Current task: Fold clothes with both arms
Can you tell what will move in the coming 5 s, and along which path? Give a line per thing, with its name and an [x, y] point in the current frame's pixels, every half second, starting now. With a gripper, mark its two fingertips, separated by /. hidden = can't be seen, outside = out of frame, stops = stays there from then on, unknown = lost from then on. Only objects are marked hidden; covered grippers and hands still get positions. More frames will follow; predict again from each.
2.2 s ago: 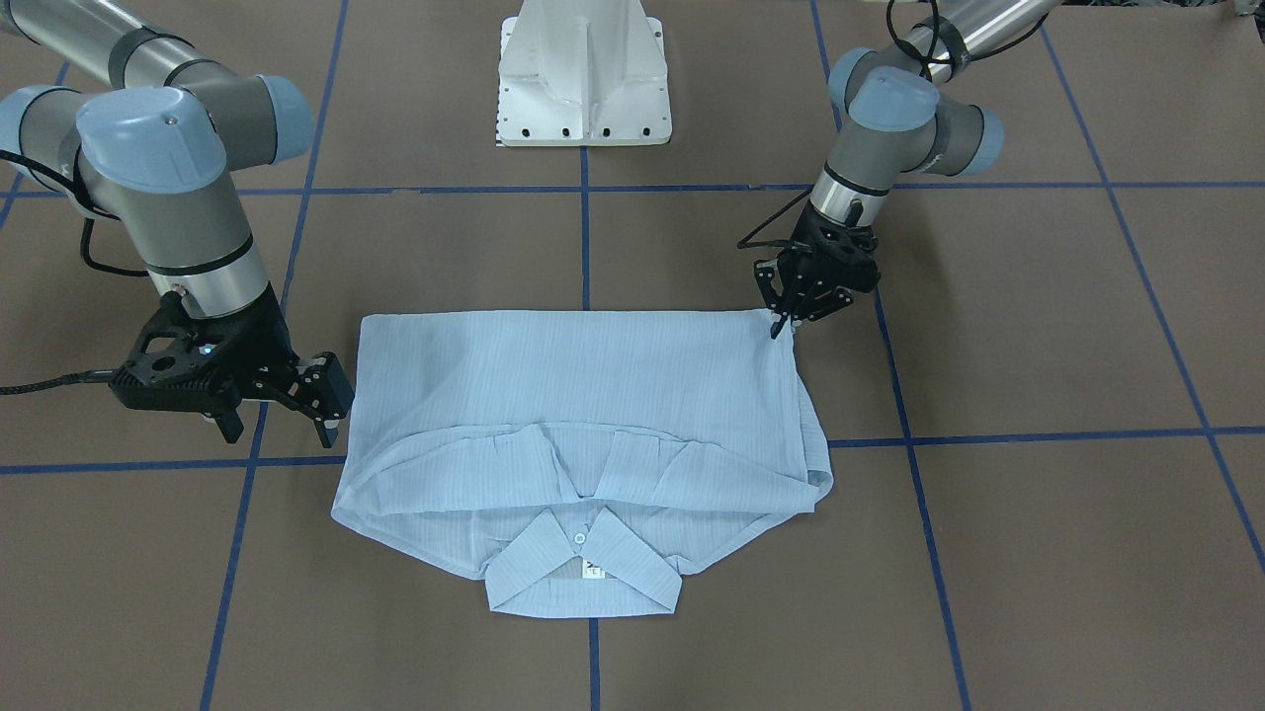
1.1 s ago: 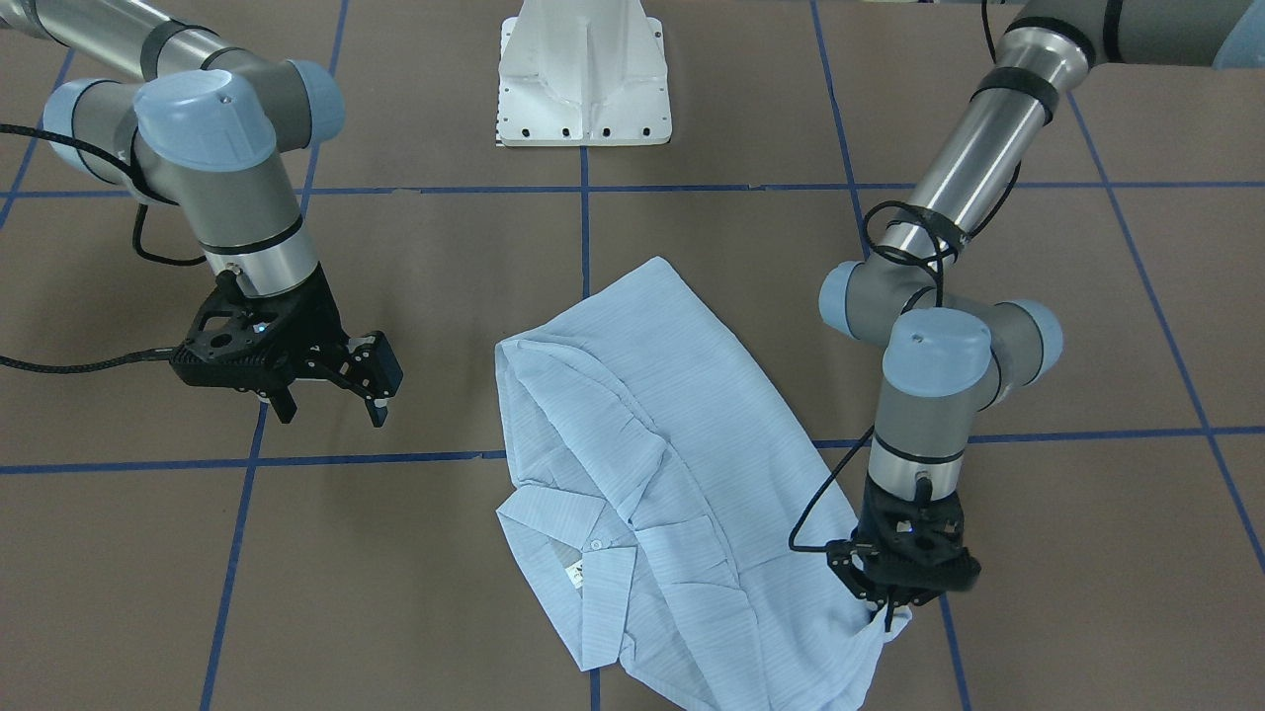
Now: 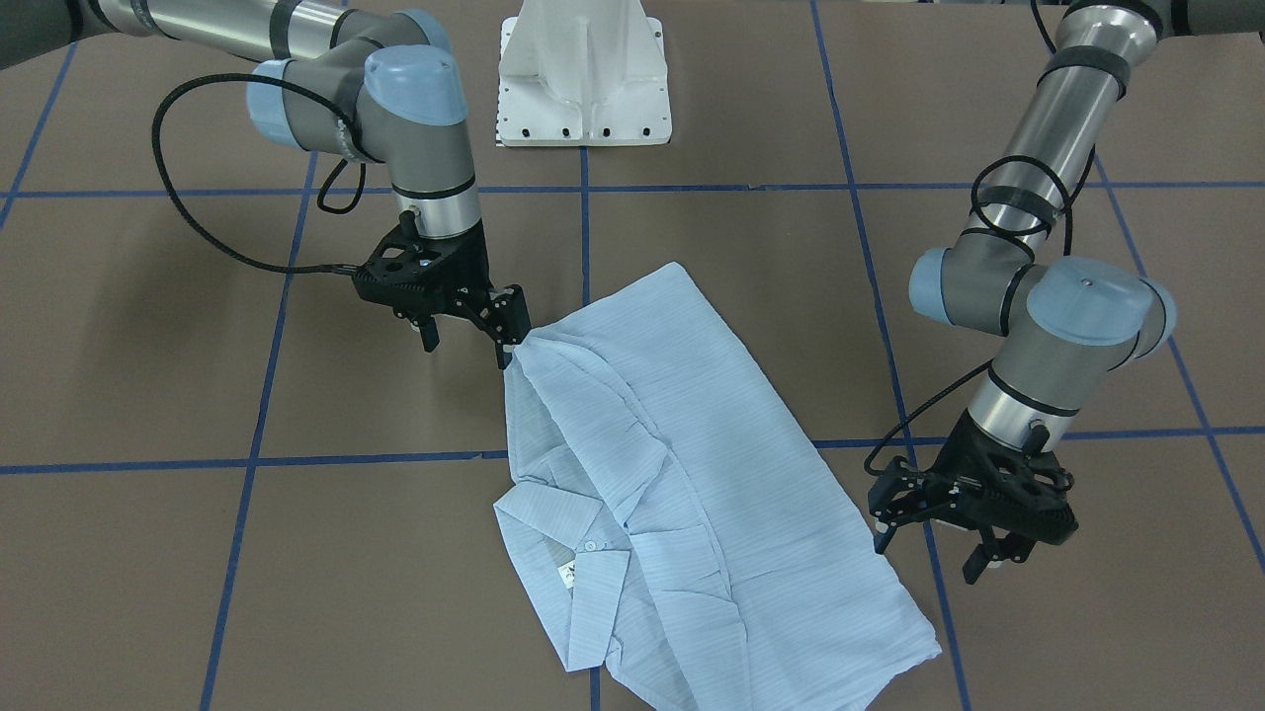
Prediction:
robot's left gripper: [963, 578]/[880, 550] [961, 572]/[879, 543] [962, 568]/[881, 540] [967, 562]/[886, 535] [970, 560]/[889, 533] stops
robot's right gripper: [501, 367]/[433, 352] [536, 334]/[470, 322] [556, 320]/[485, 326] [558, 326]/[504, 347] [555, 346]/[518, 363] [552, 355]/[552, 355] [528, 352]/[528, 352] [476, 334]/[476, 334] [514, 324]/[474, 327] [545, 337]/[481, 334] [527, 341]/[477, 323]

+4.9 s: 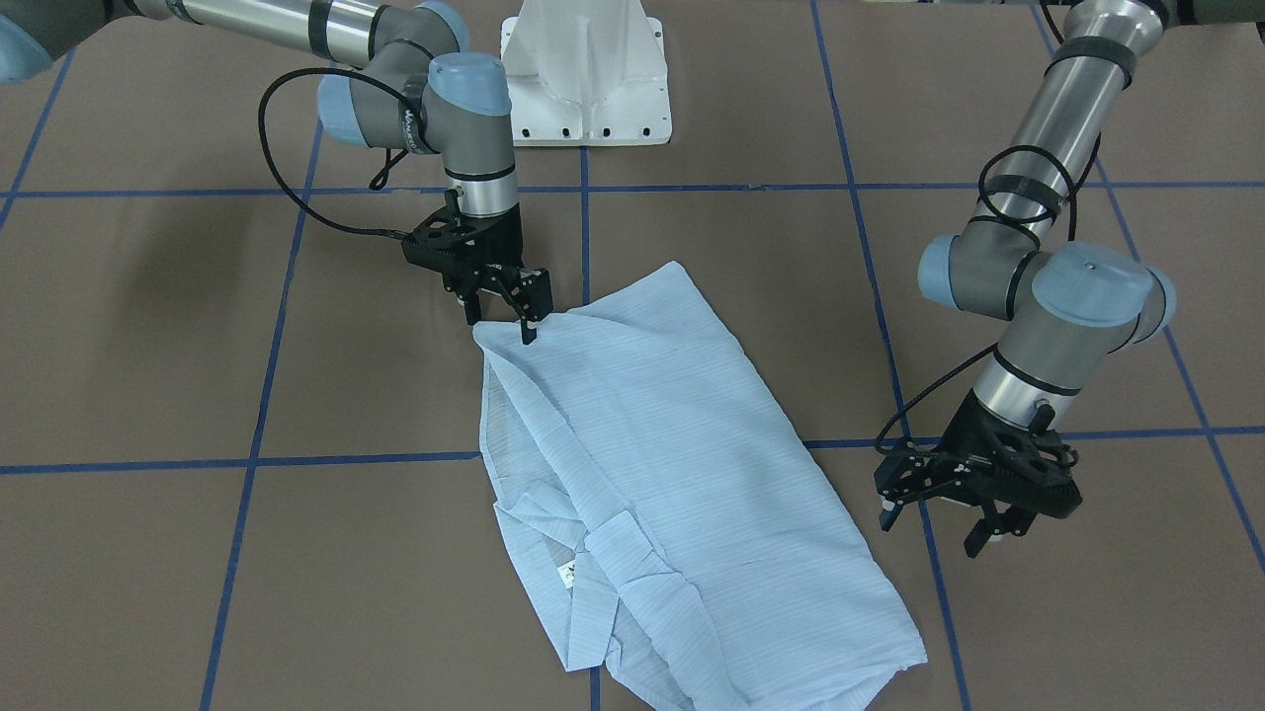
light blue shirt: [672, 496] [672, 496] [672, 496] [672, 496] [672, 496] [660, 475] [647, 451] [639, 440] stops
robot's left gripper: [965, 552]/[886, 527] [964, 551]/[885, 527] [965, 551]/[886, 526] [967, 548]/[889, 524] [964, 546]/[886, 521] [923, 508]/[849, 483] [917, 493]/[845, 469] stops
robot's right gripper: [527, 342]/[476, 324] [540, 345]/[495, 327] [559, 348]/[515, 330] [551, 347]/[533, 340] [544, 346]/[544, 346] [549, 335]/[548, 335] [559, 250]/[559, 249] [561, 231]/[554, 229] [547, 225]/[495, 216] [549, 266]/[475, 259] [585, 337]/[514, 330]

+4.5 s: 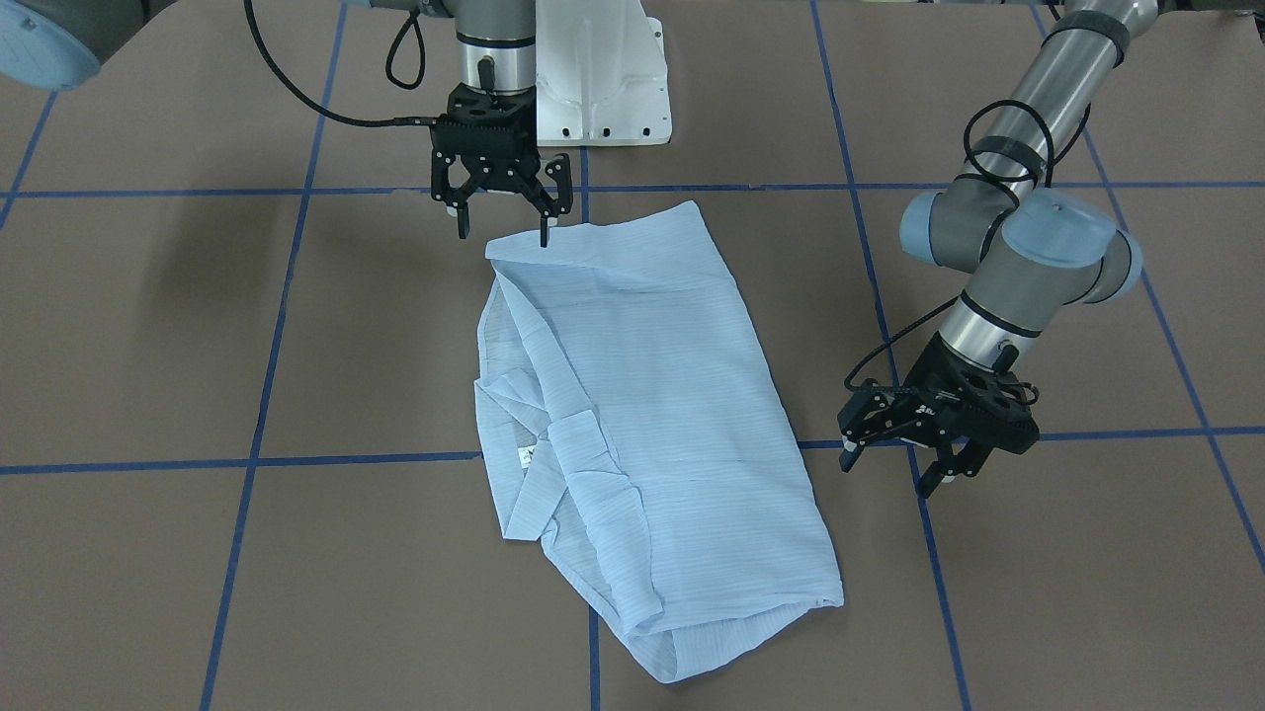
robot's left gripper: [917, 493]/[845, 469] [917, 493]/[845, 468] [917, 493]/[845, 468] [916, 492]/[843, 467] [916, 492]/[843, 467] [916, 492]/[844, 467] [916, 492]/[844, 467] [915, 492]/[843, 467] [895, 454]/[824, 426] [835, 309]/[778, 279] [779, 251]/[724, 238]
robot's right gripper: [552, 271]/[478, 264] [586, 341]/[515, 334] [583, 382]/[518, 373] [579, 412]/[514, 402] [582, 418]/[516, 408] [524, 461]/[455, 450] [440, 504]/[364, 496] [559, 473]/[480, 467] [585, 429]/[508, 424] [527, 339]/[446, 339] [519, 308]/[440, 307]

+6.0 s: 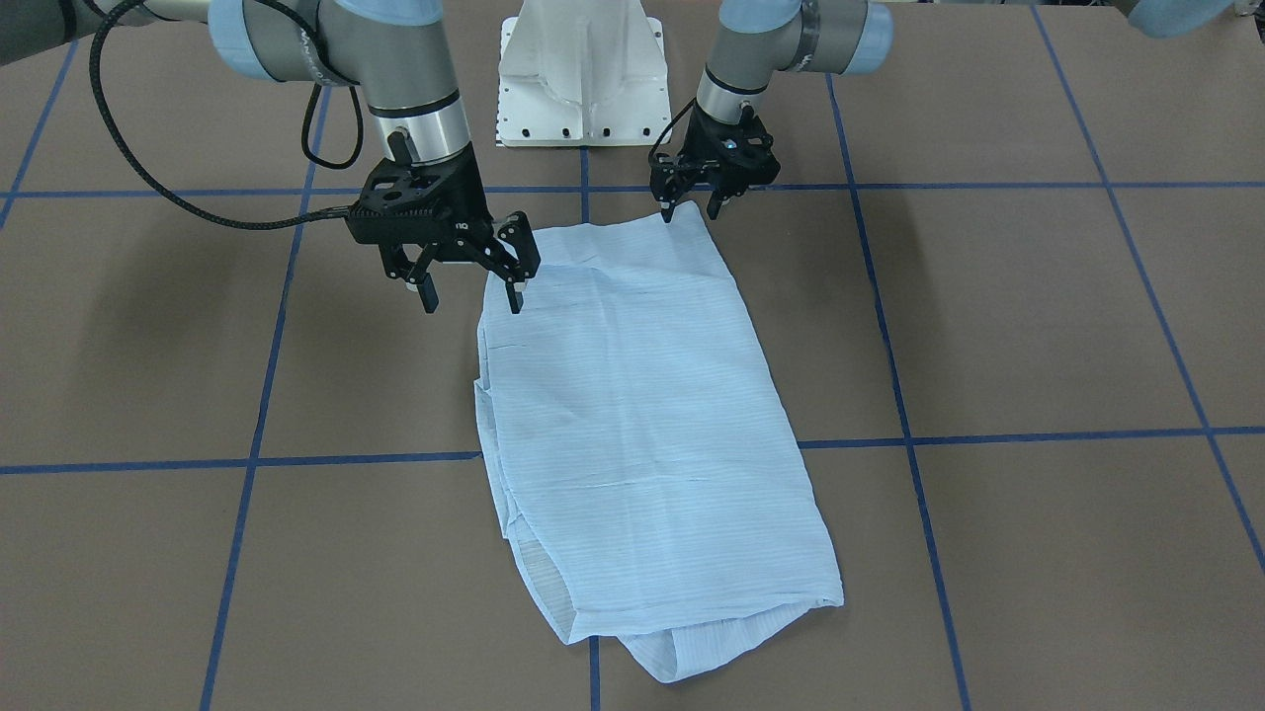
light blue shirt: [640, 442] [640, 442] [640, 442] [640, 442] [640, 442] [640, 442] [640, 442] [640, 442] [640, 442] [636, 429] [615, 362]
robot's left gripper: [709, 219]/[667, 222] [707, 223]/[671, 225] [693, 226]/[684, 227] [687, 225]/[687, 225] [681, 216]/[680, 216] [680, 214]/[679, 214] [679, 214]/[679, 214] [679, 214]/[679, 214] [679, 214]/[678, 214] [676, 211]/[676, 211] [656, 166]/[656, 166]
robot's right gripper: [514, 311]/[436, 311] [514, 311]/[437, 310] [513, 310]/[436, 309] [505, 304]/[434, 296] [529, 267]/[476, 249] [533, 250]/[489, 226] [537, 265]/[495, 239] [552, 269]/[513, 245] [548, 270]/[537, 263] [542, 274]/[541, 274] [529, 233]/[528, 233]

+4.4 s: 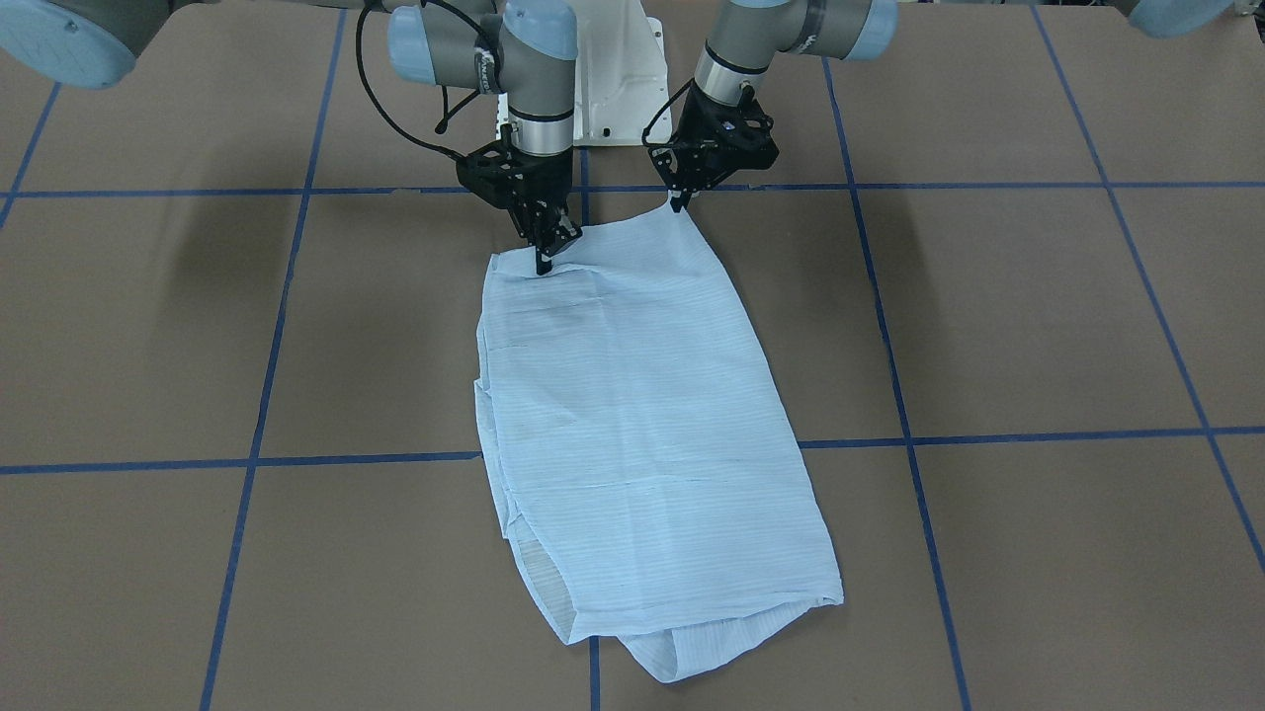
light blue shirt: [640, 442] [620, 376] [599, 310] [595, 299] [607, 339] [612, 359] stops
robot's left gripper: [677, 212]/[677, 212] [662, 181]/[661, 181] [638, 93]/[638, 93] [646, 102]/[645, 102] [711, 231]/[710, 231] [754, 351]/[754, 351] [777, 391]/[766, 392] [824, 377]/[758, 366] [940, 344]/[862, 319] [1191, 319]/[1101, 283] outside
robot's right gripper: [542, 273]/[541, 272] [535, 251]/[535, 251] [504, 136]/[503, 136] [515, 140]/[514, 139] [545, 253]/[545, 253] [586, 387]/[585, 386] [593, 433]/[566, 424] [607, 440]/[532, 418] [480, 451]/[392, 435] [121, 466]/[6, 479] outside

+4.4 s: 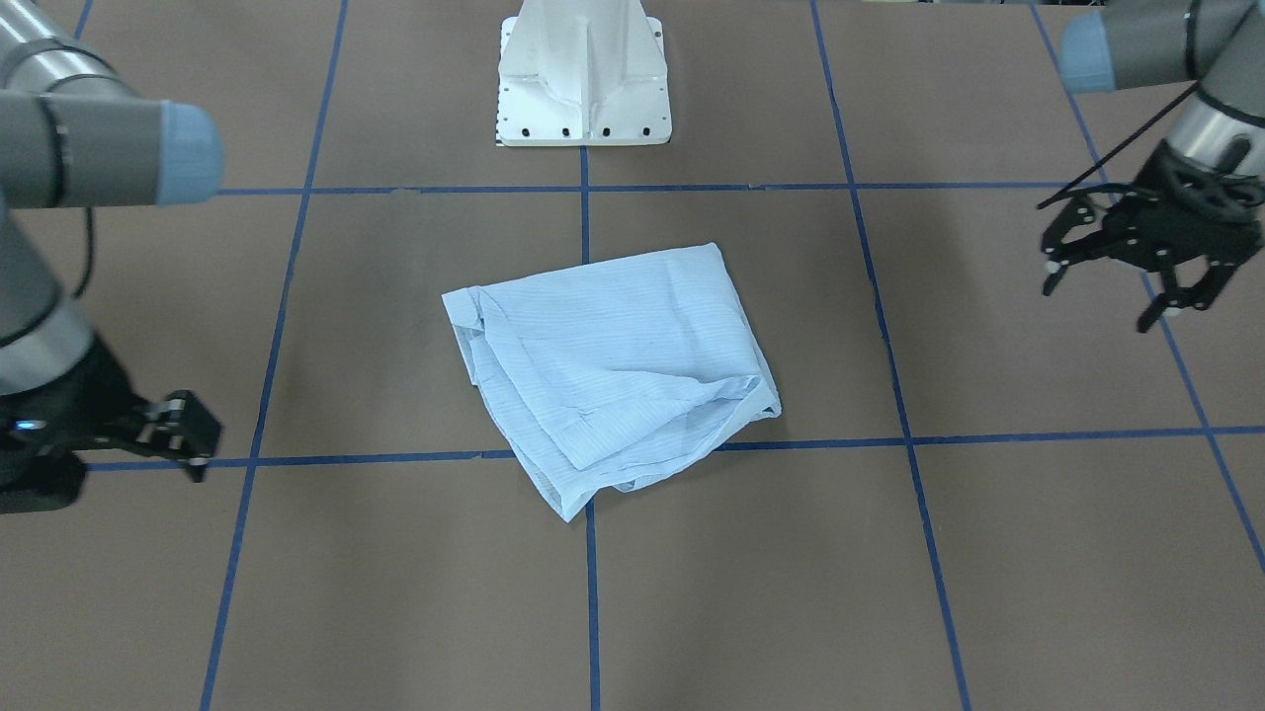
robot's left gripper: [1134, 328]/[1047, 295] outside outside outside outside outside stops
robot's right gripper: [207, 472]/[96, 478] outside outside outside outside outside outside outside stops

